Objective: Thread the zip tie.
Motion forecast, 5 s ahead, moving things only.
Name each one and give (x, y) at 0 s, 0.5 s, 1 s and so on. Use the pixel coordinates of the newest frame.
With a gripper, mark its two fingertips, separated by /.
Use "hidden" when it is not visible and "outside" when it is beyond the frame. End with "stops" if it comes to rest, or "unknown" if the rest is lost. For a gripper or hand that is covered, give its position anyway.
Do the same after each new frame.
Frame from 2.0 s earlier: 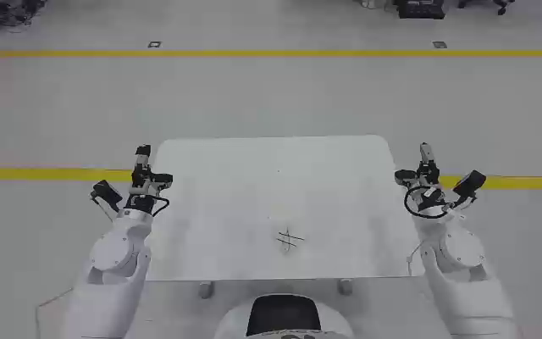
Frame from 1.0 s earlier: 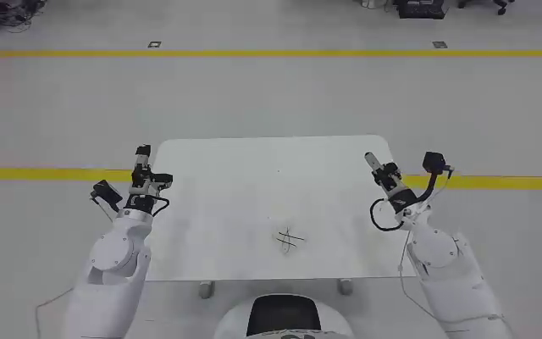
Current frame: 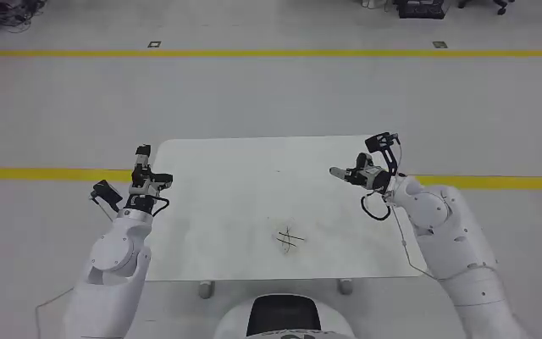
robot's right gripper: (328, 171)/(358, 160) (319, 193)/(350, 170) (309, 239)/(332, 202) (305, 239)/(325, 201) (291, 242)/(307, 206) (291, 252)/(306, 214) (291, 255)/(304, 215) (291, 256)/(304, 216) (291, 257)/(303, 216) (291, 248)/(297, 227) (289, 247)/(294, 231)

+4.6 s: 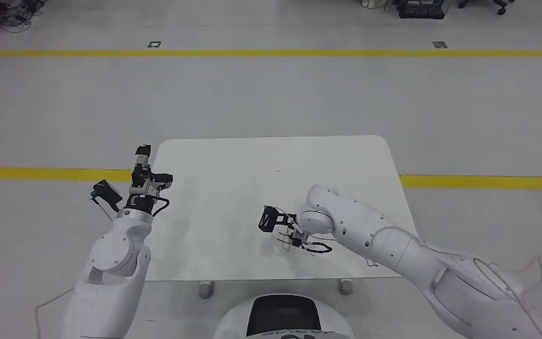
robot's right gripper: (291, 246)/(296, 229) (289, 246)/(293, 232) (290, 243)/(292, 235) (289, 241)/(292, 233) (288, 240)/(291, 232) (288, 241)/(291, 234) (289, 237)/(289, 237) (288, 234)/(288, 234) (287, 234)/(287, 233) (285, 231)/(285, 231) (283, 230)/(283, 229)

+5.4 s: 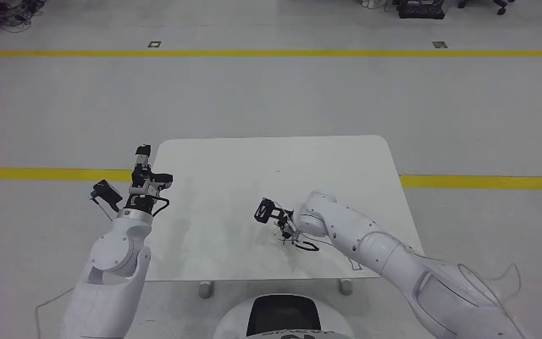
black zip tie: (285, 238) (283, 236) (282, 236) (282, 235) (284, 234) (289, 231) (293, 229) (298, 226) (300, 225) (302, 224) (308, 222)
robot's right gripper: (282, 229)/(282, 229) (281, 230)/(281, 229) (280, 230)/(281, 229) (280, 229)/(280, 229) (282, 227)/(282, 226) (286, 227)/(286, 226) (284, 226)/(285, 226) (293, 228)/(293, 228) (298, 221)/(298, 221) (299, 220)/(300, 220) (308, 217)/(308, 217)

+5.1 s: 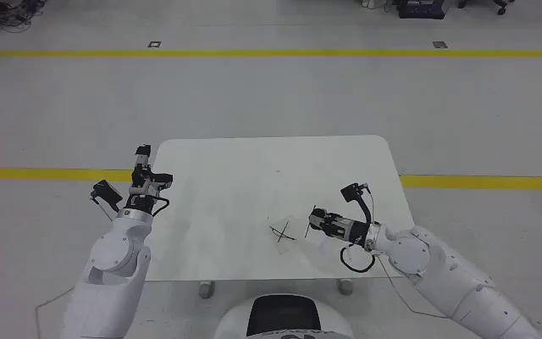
black zip tie: (309, 221) (309, 221) (308, 213) (312, 203) (310, 203) (308, 202) (298, 198) (291, 196) (286, 195) stops
robot's left gripper: (164, 177)/(144, 147) (164, 177)/(144, 147) (164, 177)/(144, 147) (164, 177)/(144, 147) (202, 182)/(194, 154) (224, 191)/(223, 165) (242, 206)/(244, 181) (265, 217)/(266, 192) (270, 215)/(271, 189) (275, 209)/(271, 181) (273, 206)/(270, 179)
robot's right gripper: (308, 217)/(308, 217) (308, 217)/(308, 217) (306, 207)/(306, 207) (310, 198)/(310, 198) (312, 199)/(312, 199) (310, 198)/(310, 198) (296, 191)/(296, 191) (288, 192)/(288, 192) (286, 189)/(286, 189) stops

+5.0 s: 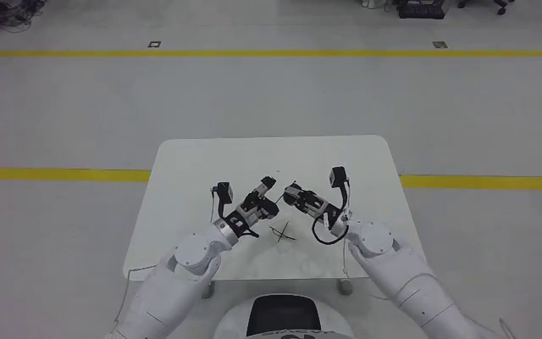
black zip tie: (283, 194) (285, 194) (285, 194) (285, 194) (285, 194) (284, 194) (279, 196) (272, 203) (271, 215) (275, 229) (279, 237)
robot's left gripper: (273, 206)/(270, 179) (275, 204)/(274, 182) (279, 199)/(279, 189) (280, 199)/(280, 192) (281, 198)/(281, 194) (281, 197)/(281, 197) (279, 198)/(279, 198) (266, 206)/(266, 206) (266, 215)/(266, 215) (267, 229)/(267, 229) (273, 240)/(273, 240)
robot's right gripper: (285, 188)/(285, 188) (287, 187)/(287, 188) (286, 188)/(286, 188) (287, 188)/(287, 188) (286, 188)/(286, 188) (285, 188)/(285, 188) (284, 188)/(284, 192) (300, 191)/(300, 211) (316, 195)/(310, 217) (314, 212)/(309, 235) (301, 222)/(298, 245)

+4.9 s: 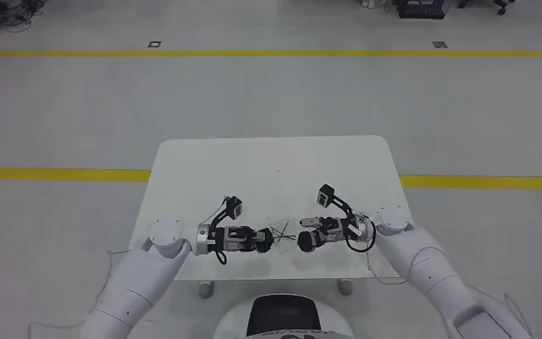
robot's left gripper: (272, 238)/(273, 238) (274, 241)/(274, 241) (272, 240)/(272, 240) (271, 239)/(271, 239) (272, 240)/(272, 240) (272, 241)/(272, 241) (272, 240)/(273, 240) (267, 249)/(269, 227) (271, 248)/(273, 225) (277, 247)/(277, 223) (280, 243)/(280, 218)
robot's right gripper: (302, 220)/(299, 244) (301, 224)/(296, 247) (295, 230)/(292, 243) (294, 233)/(292, 240) (293, 236)/(293, 237) (294, 234)/(293, 237) (294, 235)/(294, 235) (296, 231)/(296, 231) (294, 230)/(294, 231) (291, 227)/(291, 228) (289, 225)/(289, 226)

